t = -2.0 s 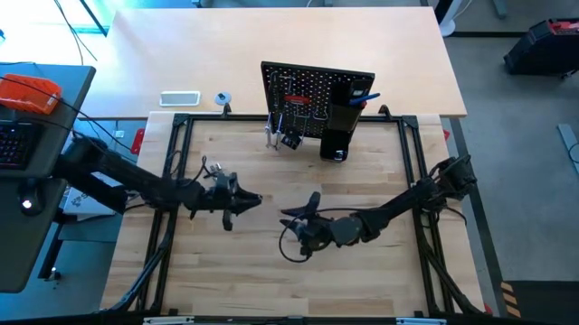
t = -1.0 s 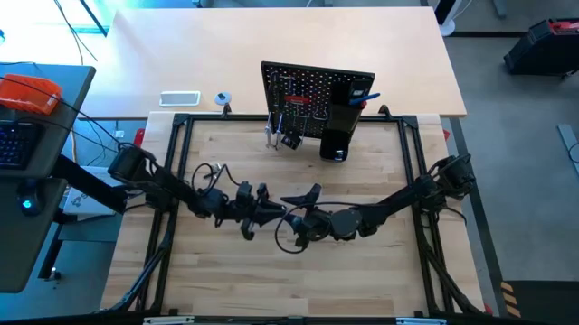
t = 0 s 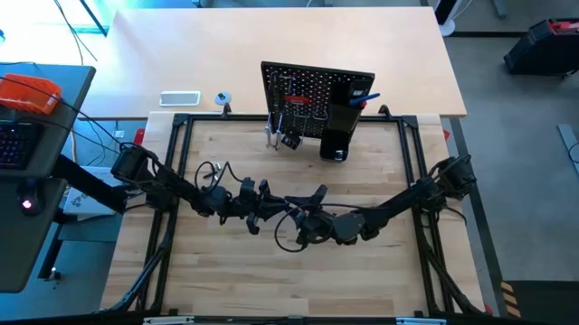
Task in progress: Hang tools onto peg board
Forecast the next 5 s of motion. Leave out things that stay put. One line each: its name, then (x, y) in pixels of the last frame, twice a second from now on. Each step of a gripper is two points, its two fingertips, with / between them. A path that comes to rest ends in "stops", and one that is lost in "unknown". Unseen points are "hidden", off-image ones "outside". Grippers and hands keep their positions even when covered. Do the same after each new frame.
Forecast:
small metal bolt: (289, 205) (294, 203) (307, 212) hidden hidden hidden hidden hidden hidden hidden (338, 153)
robot's left gripper: (290, 204)/(289, 207) (290, 207)/(288, 212) (278, 206)/(277, 214) (273, 206)/(273, 213) (273, 207)/(272, 215) (272, 212)/(271, 220) (270, 212)/(270, 221) (249, 200)/(251, 211) (240, 200)/(244, 210) (244, 198)/(249, 208) (245, 203)/(247, 207)
robot's right gripper: (283, 204)/(285, 198) (291, 203)/(294, 197) (305, 216)/(306, 210) (318, 181)/(319, 175) (327, 160)/(329, 155) (329, 151)/(332, 145) (328, 152)/(335, 142) (323, 166)/(328, 155) (319, 183)/(324, 172) (319, 187)/(324, 175) (319, 192)/(323, 180)

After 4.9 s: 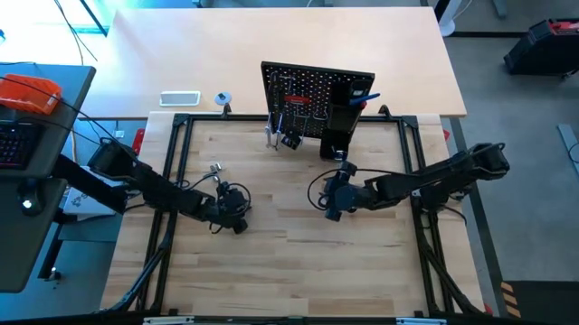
small metal bolt: hidden (256, 210) (272, 206) (276, 204) stops
robot's left gripper: (244, 202)/(247, 207) (257, 208)/(258, 211) (272, 204)/(272, 208) (278, 204)/(277, 207) (281, 207)/(280, 211) (281, 205)/(280, 209) stops
robot's right gripper: (319, 192)/(323, 180) (318, 205)/(320, 193) (304, 220)/(305, 206) (286, 218)/(287, 205) (280, 221)/(280, 207) (278, 216)/(279, 202) (276, 214)/(276, 200) (269, 210)/(269, 200) (270, 211)/(270, 203) (271, 207)/(272, 200) (272, 204)/(273, 199)

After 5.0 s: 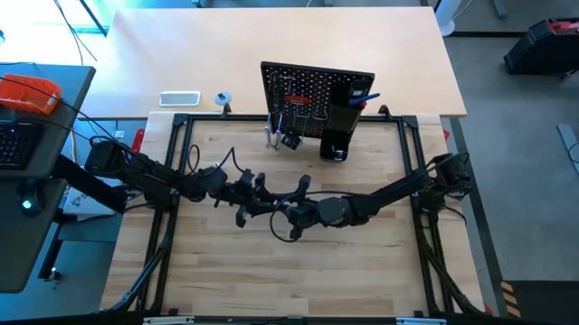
robot's left gripper: (282, 202)/(280, 208) (282, 199)/(279, 207) (283, 193)/(280, 203) (274, 210)/(272, 220) (270, 223)/(269, 235) (277, 230)/(275, 242) (278, 231)/(276, 243) (278, 230)/(276, 241) (278, 229)/(277, 240) (279, 227)/(278, 239) (285, 224)/(283, 236)
robot's right gripper: (272, 204)/(273, 199) (275, 201)/(276, 196) (279, 193)/(279, 193) (291, 200)/(291, 200) (300, 241)/(298, 229) (304, 243)/(302, 231) (303, 236)/(303, 235) (325, 223)/(326, 214) (348, 236)/(350, 224) (371, 246)/(373, 236) (390, 272)/(390, 261)

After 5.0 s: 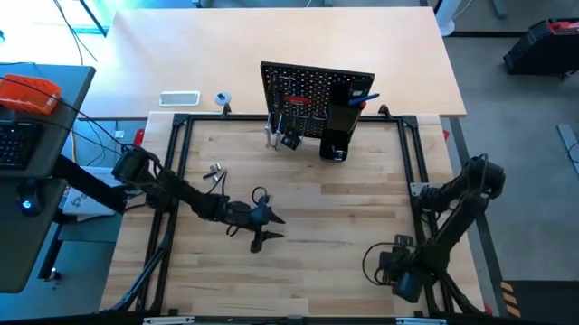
small metal bolt: hidden hidden hidden hidden hidden hidden (369, 243) (355, 209) (337, 177) hidden hidden
robot's left gripper: (285, 224)/(283, 236) (290, 223)/(288, 234) (289, 224)/(287, 236) (289, 225)/(287, 236) (289, 225)/(288, 237) (289, 225)/(288, 237) (291, 223)/(289, 235) (291, 222)/(289, 234) (291, 220)/(290, 231) (289, 218)/(288, 229) (283, 210)/(283, 221)
robot's right gripper: (390, 272)/(390, 261) (376, 262)/(378, 251) (386, 272)/(389, 260) (390, 279)/(393, 268) (389, 277)/(391, 273) (386, 274)/(388, 270) (374, 255)/(376, 251) (356, 212)/(359, 209) (335, 172)/(338, 169) (332, 147)/(335, 144) (330, 150)/(336, 143)

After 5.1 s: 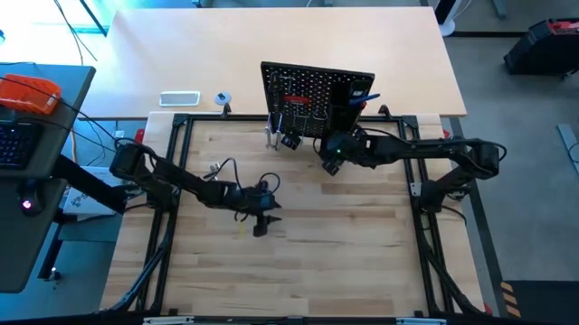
robot's left gripper: (281, 208)/(281, 219) (278, 200)/(278, 211) (261, 189)/(262, 201) (229, 170)/(233, 181) (216, 164)/(223, 172) (212, 170)/(219, 176) (207, 171)/(215, 177) (210, 174)/(218, 179) (204, 175)/(212, 181) (197, 179)/(206, 185) (197, 184)/(206, 189)
robot's right gripper: (330, 150)/(336, 143) (326, 157)/(332, 148) (322, 167)/(328, 158) (319, 186)/(323, 177) (320, 203)/(323, 193) (320, 209)/(324, 198) stops

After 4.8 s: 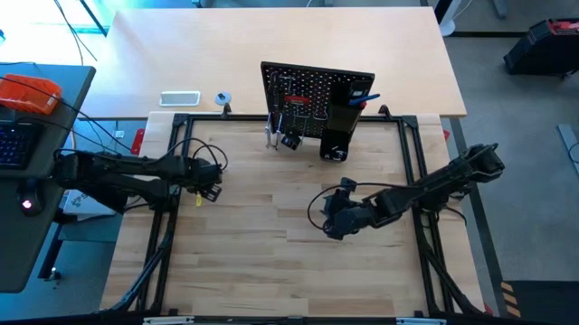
small metal bolt: hidden hidden hidden hidden hidden (297, 190) (301, 191) (306, 193) stops
robot's left gripper: (195, 184)/(204, 188) (200, 188)/(206, 192) (209, 188)/(211, 190) (246, 179)/(247, 181) (276, 174)/(276, 177) (295, 189)/(294, 191) (306, 194)/(304, 196) (309, 194)/(308, 196) (310, 193)/(309, 195) (310, 192)/(309, 194) (311, 187)/(309, 193)
robot's right gripper: (320, 210)/(324, 199) (320, 210)/(323, 199) (320, 210)/(323, 199) (318, 210)/(321, 199) (303, 203)/(306, 191) (299, 196)/(303, 184) (299, 196)/(302, 185) (302, 193)/(306, 183) (302, 193)/(305, 185) (302, 193)/(304, 188) (306, 190)/(308, 185)

